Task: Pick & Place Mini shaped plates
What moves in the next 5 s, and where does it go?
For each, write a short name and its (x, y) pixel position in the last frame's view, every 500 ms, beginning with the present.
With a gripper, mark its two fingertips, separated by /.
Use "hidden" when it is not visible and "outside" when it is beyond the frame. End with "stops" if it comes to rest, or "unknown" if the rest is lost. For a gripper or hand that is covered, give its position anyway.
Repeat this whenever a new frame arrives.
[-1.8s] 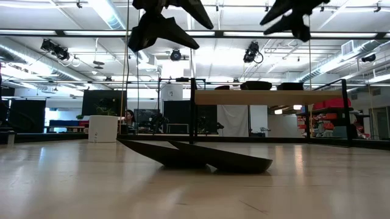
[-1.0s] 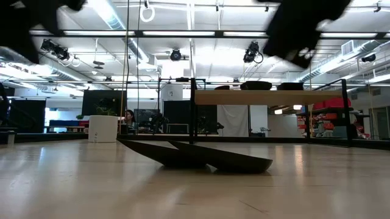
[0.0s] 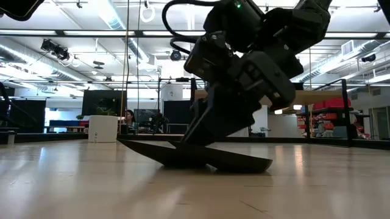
black leaf-shaped mini plate: (167, 155) (167, 151) (179, 94) (192, 47) (229, 52) (221, 43) (223, 63) (225, 78) (223, 85) (221, 87) (221, 87)
robot's left gripper: outside outside (96, 65)/(114, 41) (172, 41)/(185, 21) (182, 42)/(196, 22) (168, 18)/(178, 1) (137, 21)/(144, 13) (135, 28)/(141, 23) (136, 34)/(142, 30) stops
robot's right gripper: (184, 147)/(179, 148) (184, 156)/(184, 156) (191, 106)/(191, 106) (210, 55)/(210, 55) (252, 75)/(252, 75) (225, 38)/(225, 38) (231, 59)/(231, 59) (231, 83)/(231, 83) (229, 84)/(231, 85) (215, 67)/(222, 71) (214, 70)/(214, 70)

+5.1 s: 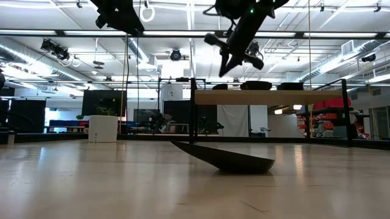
black leaf-shaped mini plate: (228, 159) (228, 159) (228, 159) (228, 159) (228, 159) (224, 158) (201, 53) (204, 45) (216, 68) (222, 80) (223, 83)
robot's left gripper: (139, 34)/(144, 30) (139, 35)/(144, 30) (139, 35)/(144, 30) (140, 35)/(144, 30) (137, 37)/(141, 30) (136, 39)/(139, 32) (140, 35)/(143, 28) (145, 29)/(149, 22) stops
robot's right gripper: (218, 75)/(219, 75) (226, 84)/(226, 84) (220, 63)/(220, 63) (209, 29)/(209, 32) (211, 123)/(200, 133) (229, 163)/(225, 163) (219, 69)/(220, 69) (221, 40)/(221, 40) (226, 75)/(226, 75) (225, 85)/(226, 85) (223, 81)/(229, 83)

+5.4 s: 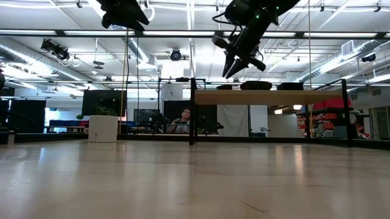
black leaf-shaped mini plate: (224, 88) (225, 88) (224, 88) (218, 87) (216, 87) stops
black leaf-shaped mini plate: (224, 86) (226, 86) (225, 86) (218, 85) (216, 85) stops
black mini plate: (224, 89) (225, 89) (224, 89) (218, 88) stops
robot's right gripper: (222, 76)/(225, 78) (234, 87)/(235, 87) (229, 92)/(229, 92) (227, 92)/(227, 92) (228, 90)/(228, 90) (222, 90)/(222, 90) (220, 90)/(220, 90) (221, 88)/(221, 88) (225, 48)/(225, 48) outside outside

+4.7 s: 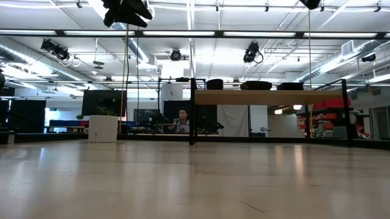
robot's left gripper: (147, 25)/(152, 18) (147, 26)/(152, 18) (147, 27)/(153, 17) (146, 27)/(153, 17) (148, 24)/(152, 14) (148, 29)/(148, 29) (109, 39)/(109, 39) (102, 57)/(102, 56) (103, 58)/(103, 57) (96, 53)/(95, 53) (96, 53)/(95, 53)
robot's right gripper: outside outside (336, 11)/(335, 12) (316, 46)/(316, 47) (313, 52)/(312, 53) stops

